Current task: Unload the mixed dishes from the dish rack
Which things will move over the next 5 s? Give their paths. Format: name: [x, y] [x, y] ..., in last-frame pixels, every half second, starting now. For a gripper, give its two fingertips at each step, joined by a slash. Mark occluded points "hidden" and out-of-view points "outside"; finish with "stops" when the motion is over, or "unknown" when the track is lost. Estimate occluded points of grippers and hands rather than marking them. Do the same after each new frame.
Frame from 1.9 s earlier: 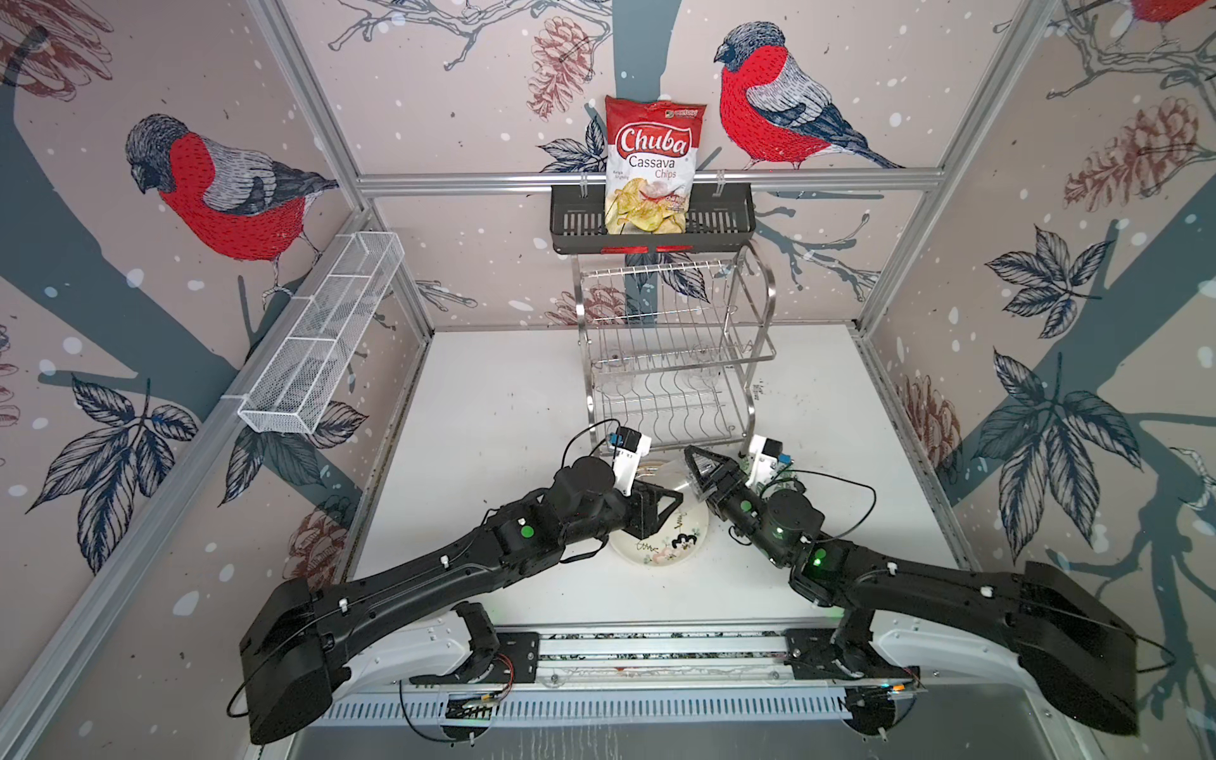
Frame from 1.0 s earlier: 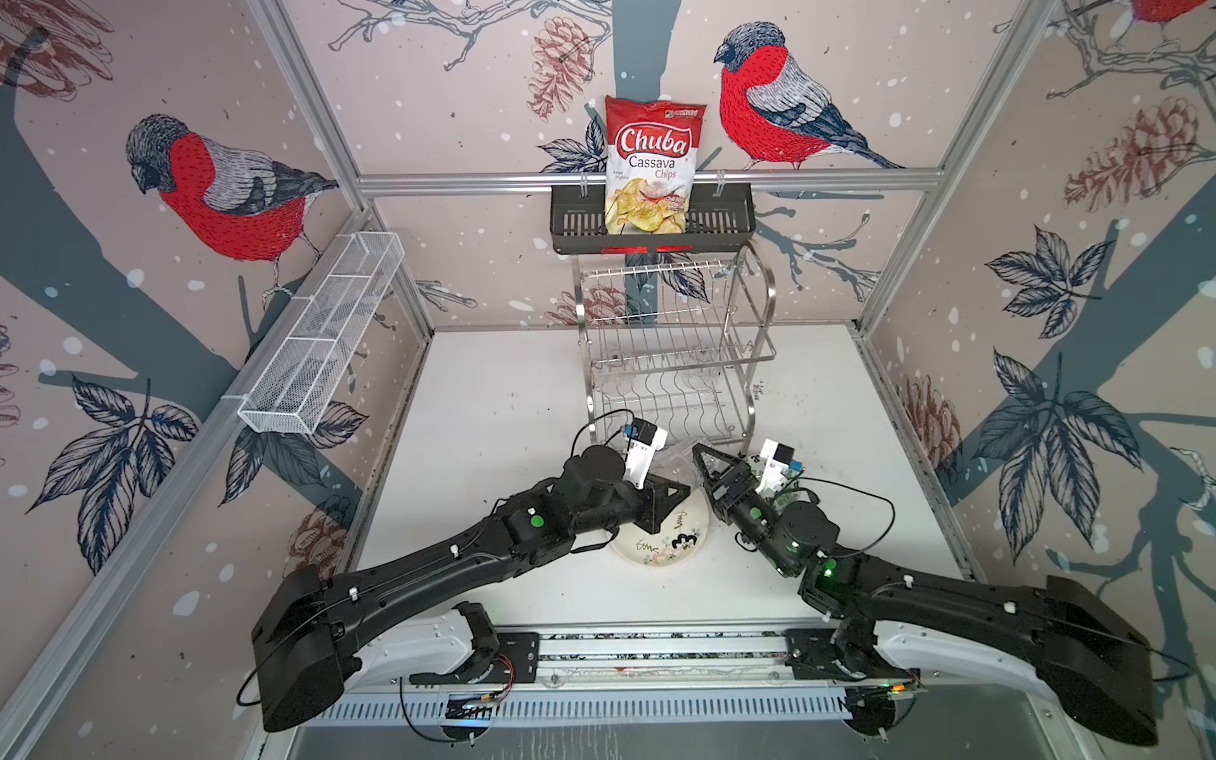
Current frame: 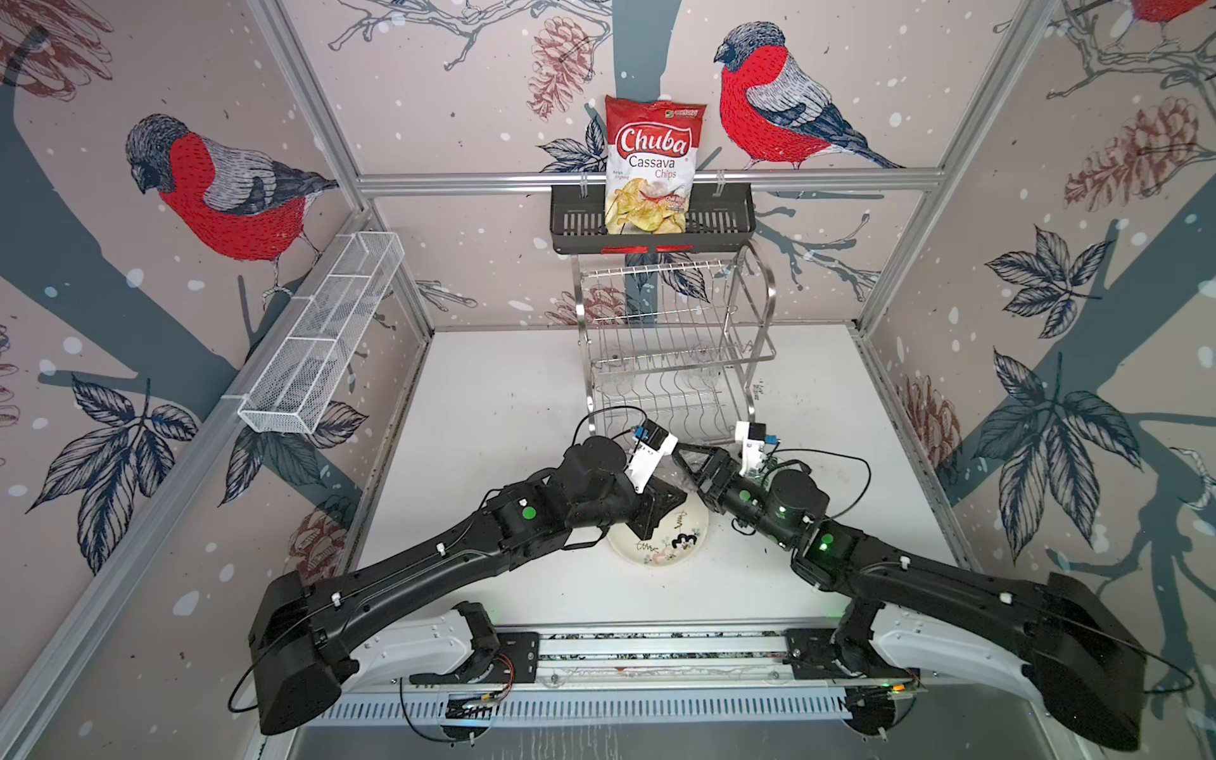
clear glass cup: [671, 471] [675, 475] [669, 473] [661, 465] [657, 455] [663, 440] [686, 450] hidden hidden [612, 574] [612, 574]
robot's left gripper: [684, 495]/[686, 497] [684, 503]/[686, 505] [668, 489]/[687, 501] [670, 475]/[683, 481] [669, 465]/[675, 468] [670, 447]/[676, 450] [694, 475]/[700, 478] [699, 533]/[704, 538] [626, 584]/[630, 589] [622, 596]/[626, 601] [623, 597]/[627, 602]
robot's right gripper: [673, 447]/[682, 465] [679, 444]/[684, 456] [674, 448]/[677, 461] [667, 443]/[666, 457] [663, 444]/[658, 462] [691, 450]/[697, 468] [753, 461]/[760, 482] [760, 466]/[769, 488] stops

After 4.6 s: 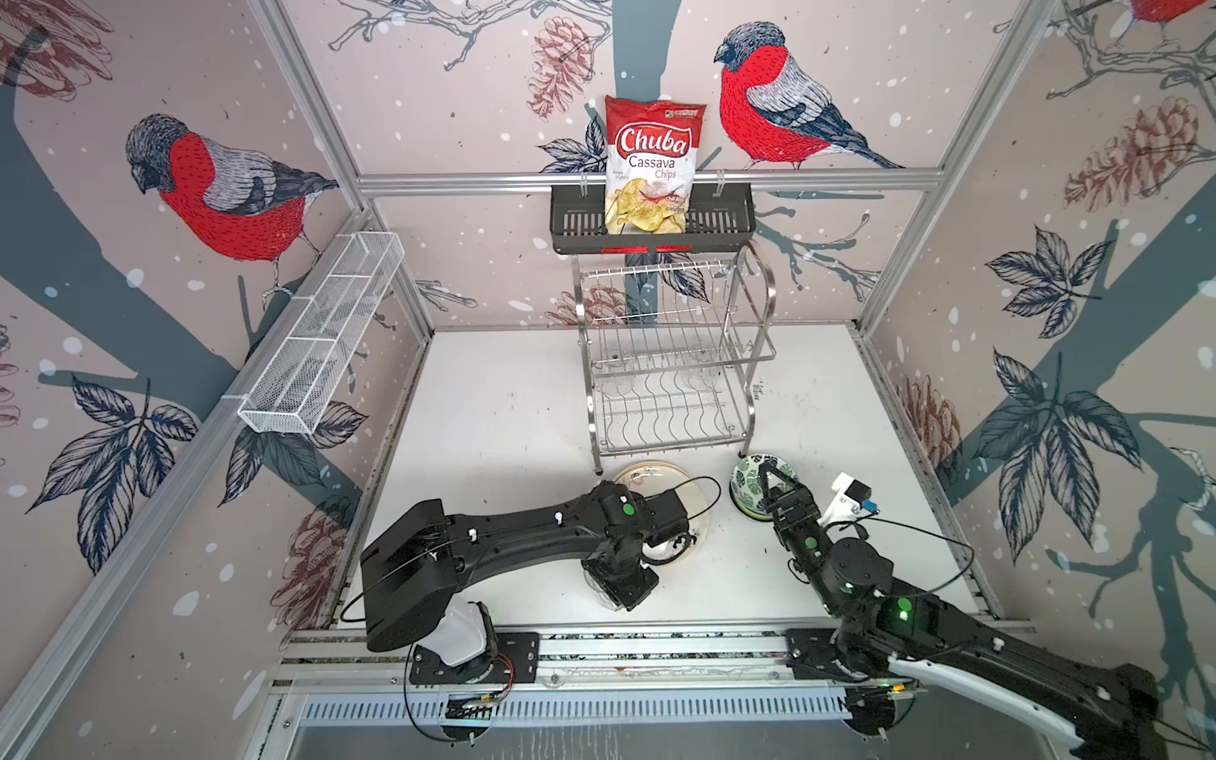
clear glass cup: [640, 365] [640, 365] [640, 365] [640, 365] [640, 365] [640, 365] [640, 365] [637, 365] [627, 363] [618, 361] [616, 361]
robot's left gripper: [623, 596]/[627, 601] [622, 596]/[628, 604] [629, 574]/[654, 601] [613, 534]/[656, 569] [560, 473]/[609, 488] [553, 445]/[589, 440] [577, 430]/[603, 425] [586, 430]/[599, 427] stops
robot's right gripper: [763, 465]/[772, 488] [768, 464]/[776, 487] [765, 465]/[773, 489] [742, 463]/[758, 486] [683, 433]/[722, 448] [636, 430]/[684, 423] [618, 405]/[661, 395] [608, 385]/[649, 373] [596, 374]/[635, 360] [592, 356]/[629, 344] [592, 353]/[617, 344]

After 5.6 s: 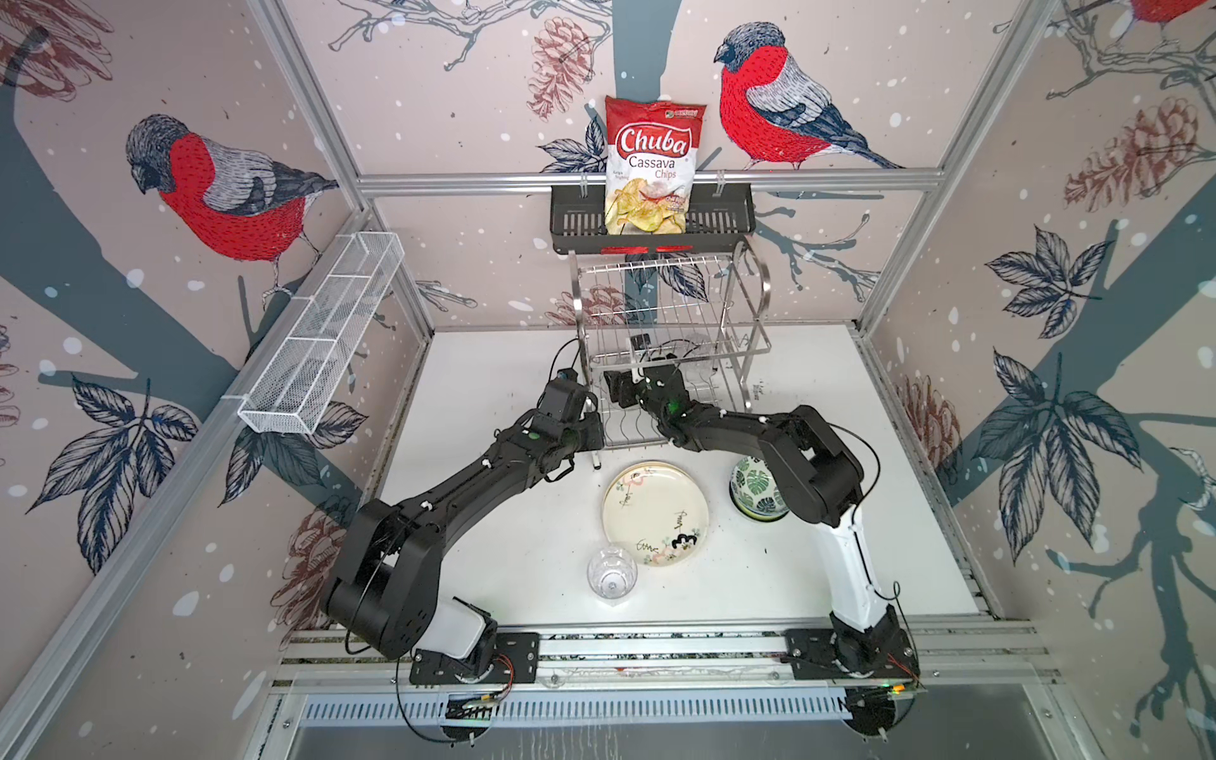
clear glass cup: [616, 378] [629, 397] [642, 422] [662, 446] [683, 470] [703, 494] [705, 483] [707, 472] [707, 459] stops
robot's left gripper: [590, 427]/[597, 426] [588, 429]/[595, 429] [571, 435]/[595, 430] [549, 458]/[580, 453] [567, 476]/[601, 474] [644, 490]/[679, 499] [693, 489]/[722, 500] [717, 484]/[721, 486] [723, 470]/[725, 471] [714, 477]/[717, 479] [715, 484]/[717, 486]
robot's right gripper: [605, 372]/[632, 365] [624, 379]/[644, 382] [639, 393]/[653, 399] [679, 428]/[695, 431] [706, 458]/[721, 466] [711, 462]/[722, 475] [712, 455]/[717, 470] [718, 444]/[714, 461] [722, 438]/[719, 460] [725, 438]/[731, 460] [715, 437]/[717, 459]

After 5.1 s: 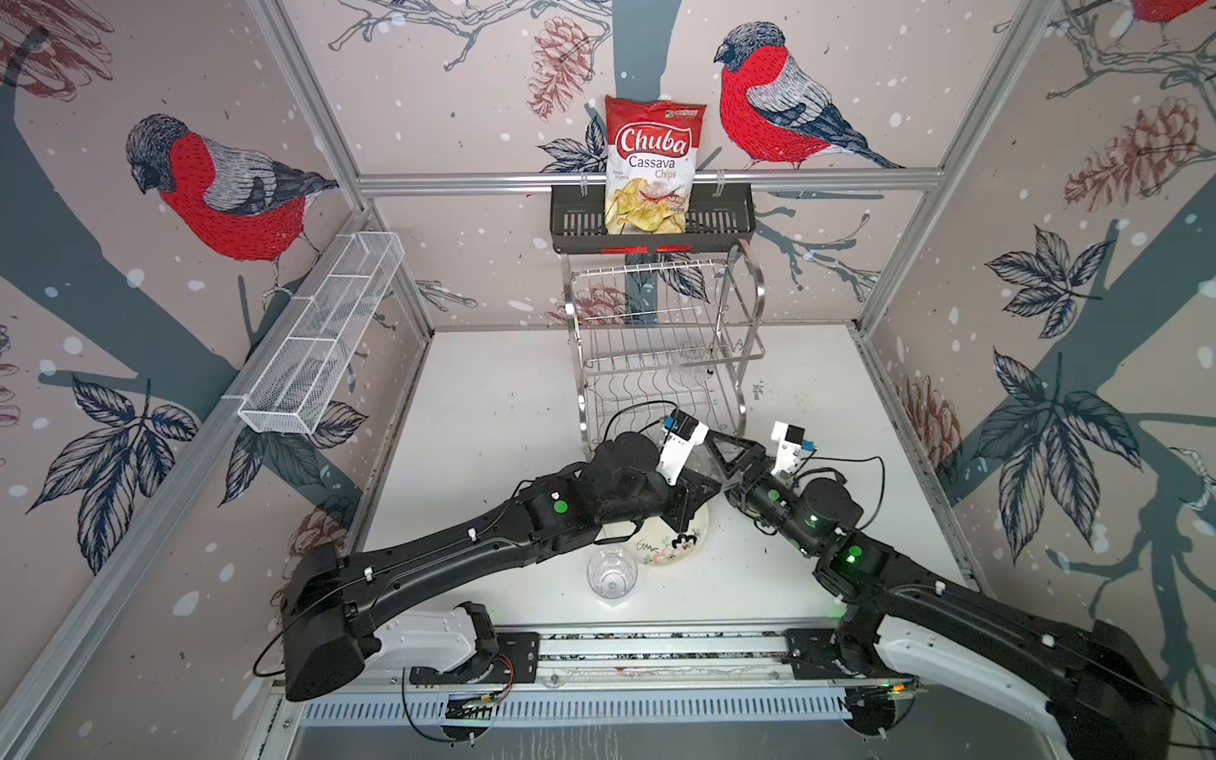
clear glass cup: [701, 462] [698, 459] [695, 456] [691, 452] [684, 443] [695, 443] [701, 458] hidden [667, 583] stops
robot's left gripper: [717, 485]/[720, 487] [713, 484]/[716, 486] [697, 478]/[716, 489] [703, 471]/[710, 475] [693, 461]/[699, 464] [696, 459]/[700, 461] [705, 499]/[709, 501] [694, 580]/[697, 584] [689, 610]/[692, 614] [681, 601]/[684, 605] [675, 581]/[689, 596]
robot's right gripper: [707, 434]/[710, 456] [713, 424]/[711, 442] [696, 433]/[696, 448] [700, 424]/[698, 442] [695, 428]/[701, 449] [730, 429]/[734, 449] [749, 434]/[756, 455] [753, 441]/[759, 462] [762, 442]/[767, 463] stops

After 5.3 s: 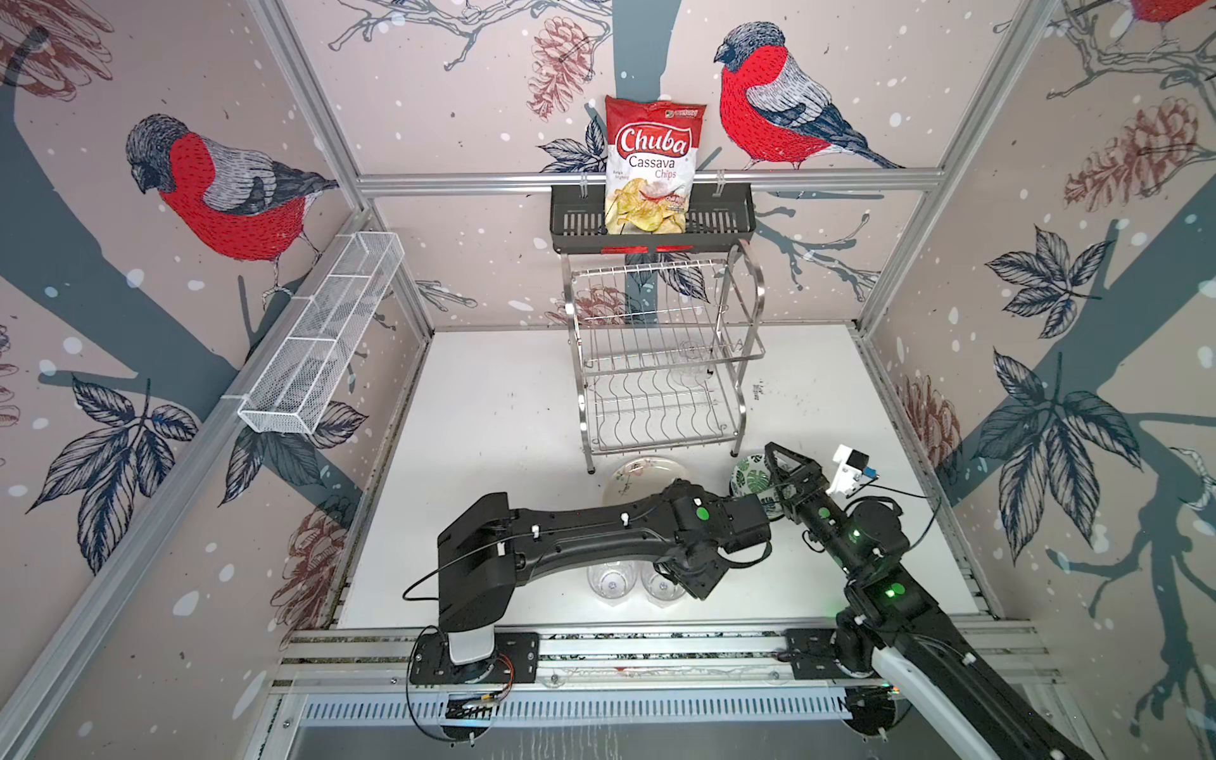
clear glass cup: [690, 350] [690, 350] [690, 350] [690, 350] [689, 348] [689, 345] [690, 344] [686, 343] [672, 336] stops
two-tier wire dish rack: [661, 351] [661, 351] [661, 351] [661, 351] [661, 349] [663, 345] [665, 344] [662, 344] [651, 338] stops
robot's left gripper: [680, 564]/[697, 580] [648, 508]/[669, 519] [593, 479]/[618, 483] [581, 464]/[610, 465] [567, 444]/[592, 440] [585, 432]/[601, 430] [588, 431]/[593, 430] [586, 433]/[591, 433] [583, 428]/[588, 427] stops
robot's right gripper: [769, 445]/[772, 467] [769, 445]/[772, 468] [757, 450]/[764, 473] [745, 446]/[757, 467] [710, 424]/[734, 440] [674, 409]/[712, 415] [675, 388]/[714, 392] [669, 362]/[709, 364] [661, 333]/[699, 337] [659, 316]/[692, 322] [668, 326]/[695, 330]

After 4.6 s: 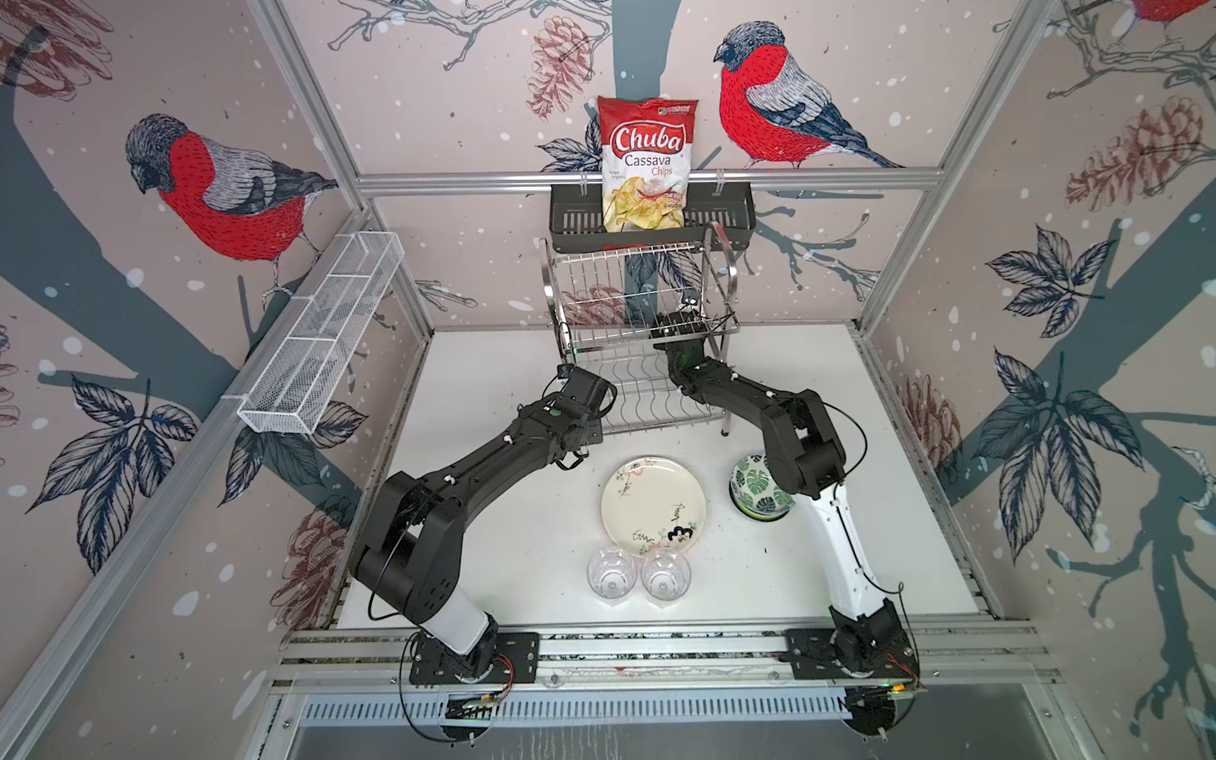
clear glass cup: [667, 331] [671, 336] [661, 353] [659, 363] [647, 380] [645, 393] [659, 399] [662, 402] [657, 403] [653, 404] [644, 405]
two-tier wire dish rack: [642, 334] [648, 336] [655, 342] [655, 344] [655, 344] [656, 344] [661, 346] stops
robot's right gripper: [661, 316]/[692, 321] [668, 331]/[695, 334] [656, 349]/[682, 350] [647, 351]/[668, 356] [640, 357]/[654, 365] [639, 366]/[650, 376] [663, 367]/[672, 380] [675, 365]/[680, 378] [682, 363]/[680, 376] [668, 362]/[666, 375] [650, 371]/[649, 385]

